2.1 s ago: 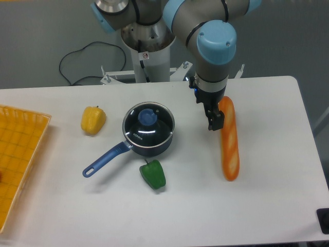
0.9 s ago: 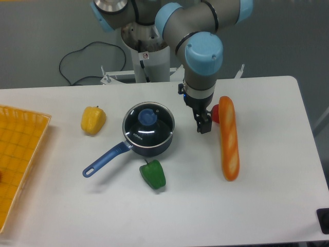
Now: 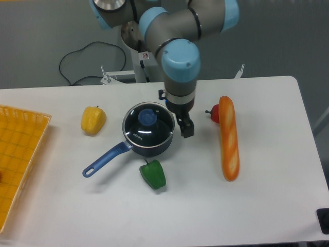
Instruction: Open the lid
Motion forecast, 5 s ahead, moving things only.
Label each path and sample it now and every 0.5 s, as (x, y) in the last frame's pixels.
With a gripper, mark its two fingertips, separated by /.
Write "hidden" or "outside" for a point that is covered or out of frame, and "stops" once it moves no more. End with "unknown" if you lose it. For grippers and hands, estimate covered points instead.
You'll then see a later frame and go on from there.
gripper: (184, 133)/(174, 109) (173, 131)/(162, 107) (168, 124)/(157, 100) (161, 123)/(151, 100) (159, 126)/(150, 104) (157, 124)/(145, 103) (157, 126)/(144, 106) (158, 127)/(143, 108) (158, 128)/(143, 110) (157, 128)/(142, 110) (155, 128)/(140, 109)

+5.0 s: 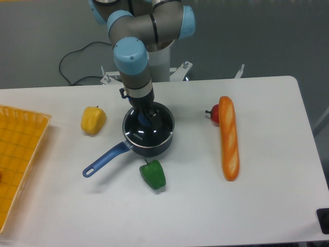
gripper: (155, 128)/(140, 109) (155, 127)/(139, 110) (157, 126)/(140, 109) (157, 127)/(140, 110) (156, 127)/(139, 110) (156, 127)/(140, 110) (157, 127)/(140, 110) (156, 126)/(141, 112) (155, 126)/(143, 114) stops

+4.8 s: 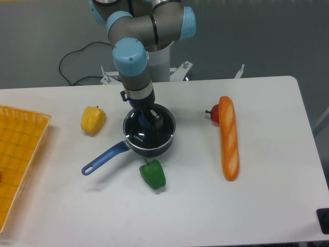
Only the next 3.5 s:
glass lid with blue knob: (149, 127) (149, 129) (149, 132) (148, 134) (150, 136) (151, 139) (152, 144) (152, 146)
gripper: (155, 127)/(144, 116) (155, 130)/(144, 118) (155, 132)/(143, 121) (154, 135)/(142, 123) (156, 137)/(145, 124) (156, 140)/(146, 127) (157, 145)/(148, 131) (157, 148)/(148, 134)

